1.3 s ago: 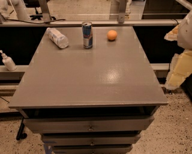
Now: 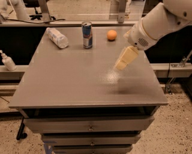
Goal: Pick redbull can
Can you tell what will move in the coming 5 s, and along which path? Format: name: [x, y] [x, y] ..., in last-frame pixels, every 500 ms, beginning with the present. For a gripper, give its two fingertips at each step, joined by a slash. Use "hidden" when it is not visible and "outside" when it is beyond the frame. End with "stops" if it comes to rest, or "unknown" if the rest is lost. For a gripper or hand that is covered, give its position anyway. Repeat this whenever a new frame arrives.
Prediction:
blue and silver Red Bull can: [87, 35] [87, 35] [87, 35] [87, 35] [87, 35] [87, 35] [87, 35] [87, 35] [88, 34] [90, 33] [91, 30]
robot gripper: [116, 69]/[124, 36] [105, 65]/[117, 34] [95, 60]/[110, 33] [87, 55]/[106, 30] [87, 50]/[107, 26] [87, 45]/[108, 22] [85, 41]/[107, 22] [82, 40]/[100, 25] [83, 37]/[90, 28] [85, 35]/[89, 28] [85, 33]/[89, 26]

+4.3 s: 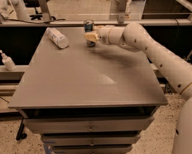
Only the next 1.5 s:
blue and silver Red Bull can: [90, 33] [90, 31] [96, 28] [102, 26]
robot gripper: [85, 35]/[88, 29] [85, 33]/[89, 26] [91, 31]/[96, 24] [96, 28]/[102, 22]

